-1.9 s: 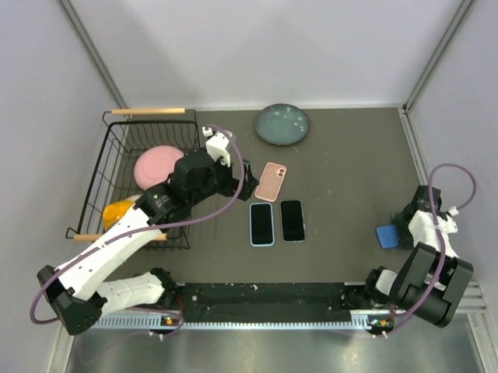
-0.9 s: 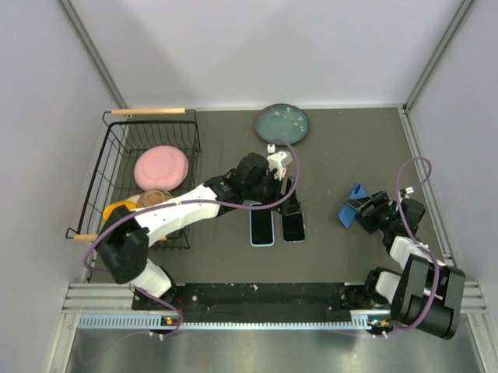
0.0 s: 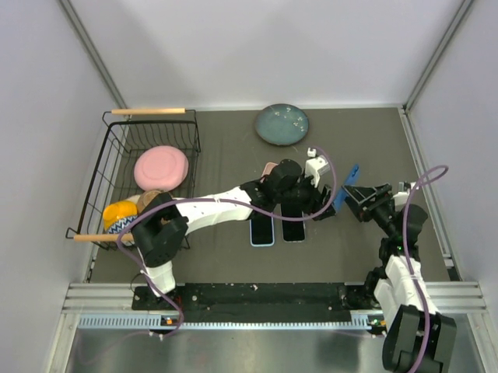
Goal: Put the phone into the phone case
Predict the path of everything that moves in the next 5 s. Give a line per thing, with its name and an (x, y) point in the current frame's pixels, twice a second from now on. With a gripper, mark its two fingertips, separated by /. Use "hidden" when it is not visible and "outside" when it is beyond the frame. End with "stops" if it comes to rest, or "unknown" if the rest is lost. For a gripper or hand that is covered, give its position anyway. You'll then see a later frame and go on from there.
blue phone with dark screen: (345, 189) (345, 188) (339, 191) (323, 181) (320, 177) (319, 173) (319, 171) (319, 172) (319, 172) (320, 173) (315, 173)
robot's left gripper: (325, 201)/(337, 213) (332, 199)/(337, 204) (326, 198)/(326, 198) (307, 192)/(307, 192) (307, 190)/(307, 190) (306, 186)/(306, 186) (306, 186)/(306, 186) (307, 186)/(307, 186) (302, 181)/(311, 192) (277, 169)/(285, 175) (262, 160)/(262, 160)
robot's right gripper: (344, 186)/(345, 196) (343, 187)/(342, 197) (343, 185)/(346, 198) (346, 179)/(349, 190) (335, 181)/(338, 190) (338, 176)/(343, 185) (336, 167)/(339, 173) (328, 173)/(330, 177) (327, 174)/(327, 174) (327, 174)/(327, 174) (323, 173)/(323, 173)

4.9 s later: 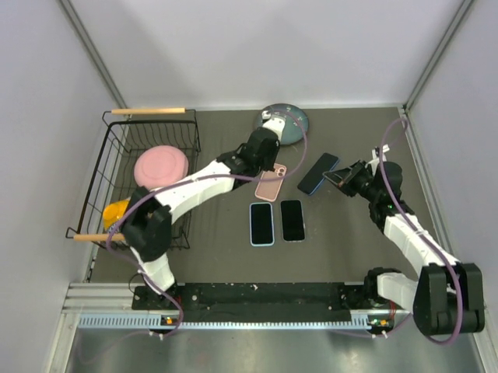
blue phone with dark screen: (318, 173) (307, 172) (289, 176) (274, 179) stops
robot's left gripper: (268, 156)/(268, 156) (253, 163)/(253, 163) (253, 181)/(253, 181) (255, 182)/(255, 182) (258, 183)/(258, 183) (259, 184)/(259, 184) (260, 178)/(261, 178) (253, 171)/(261, 171) (261, 169)/(269, 169) (262, 175)/(270, 175) (263, 174)/(263, 174)
robot's right gripper: (325, 174)/(325, 174) (314, 171)/(314, 171) (293, 170)/(293, 170) (280, 176)/(280, 176) (280, 175)/(280, 175) (278, 173)/(278, 173) (274, 172)/(278, 174) (276, 173)/(285, 178) (279, 173)/(289, 178) (279, 179)/(283, 181) (276, 176)/(282, 180)

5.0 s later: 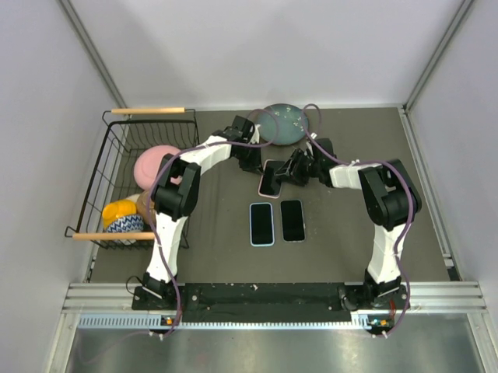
robot's left gripper: (263, 174)/(263, 174) (263, 175)/(263, 175) (263, 175)/(263, 175) (264, 177)/(265, 177) (265, 177)/(266, 176) (264, 175)/(268, 174) (256, 160)/(268, 158) (256, 175)/(267, 173) (267, 178)/(268, 177) (268, 180)/(268, 180) (267, 173)/(268, 173)
robot's right gripper: (276, 175)/(282, 180) (274, 173)/(283, 179) (274, 170)/(278, 177) (275, 172)/(276, 177) (276, 174)/(276, 175) (276, 174)/(276, 174) (279, 166)/(279, 166) (280, 167)/(280, 167) (274, 176)/(274, 176) (280, 187)/(279, 188) (284, 190)/(284, 189)

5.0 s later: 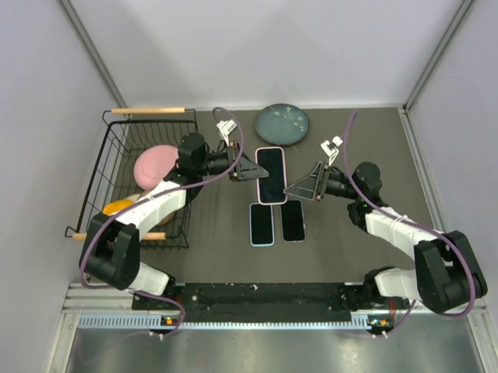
blue phone with dark screen: (271, 176) (271, 175) (274, 176) (272, 196) (272, 200) (272, 200) (275, 200) (277, 196) (277, 194) (296, 193) (314, 206)
pink phone case: (271, 176) (271, 175) (274, 176) (272, 196) (272, 200) (272, 200) (275, 200) (277, 196) (277, 194) (296, 193) (315, 206)
robot's left gripper: (267, 173)/(268, 173) (267, 173)/(268, 172) (270, 174)/(270, 174) (270, 194)/(270, 194) (270, 199)/(270, 199) (270, 197)/(270, 197) (272, 198)/(273, 198) (275, 192)/(275, 192) (274, 191)/(275, 191) (262, 181)/(275, 184) (235, 172)/(255, 181)
robot's right gripper: (284, 190)/(284, 189) (279, 192)/(279, 192) (282, 193)/(283, 193) (284, 187)/(288, 186) (283, 185)/(286, 183) (286, 180)/(286, 180) (284, 183)/(289, 182) (285, 196)/(287, 196) (285, 194)/(285, 194) (302, 187)/(302, 187) (322, 205)/(322, 205)

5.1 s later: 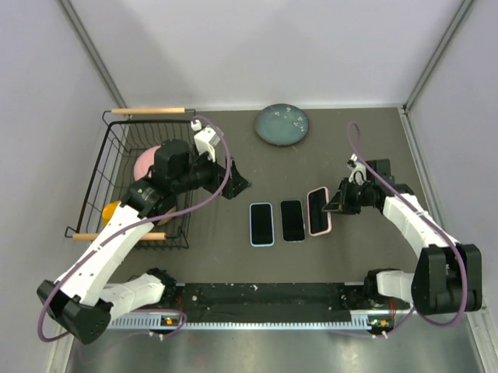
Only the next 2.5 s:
robot's left gripper: (229, 173)/(250, 183) (226, 179)/(246, 190) (227, 180)/(247, 191) (227, 178)/(246, 194) (226, 177)/(242, 197) (225, 175)/(242, 195)
robot's right gripper: (326, 210)/(326, 210) (326, 216)/(327, 216) (327, 215)/(337, 219) (328, 190)/(349, 193) (338, 194)/(357, 193) (333, 194)/(350, 194)

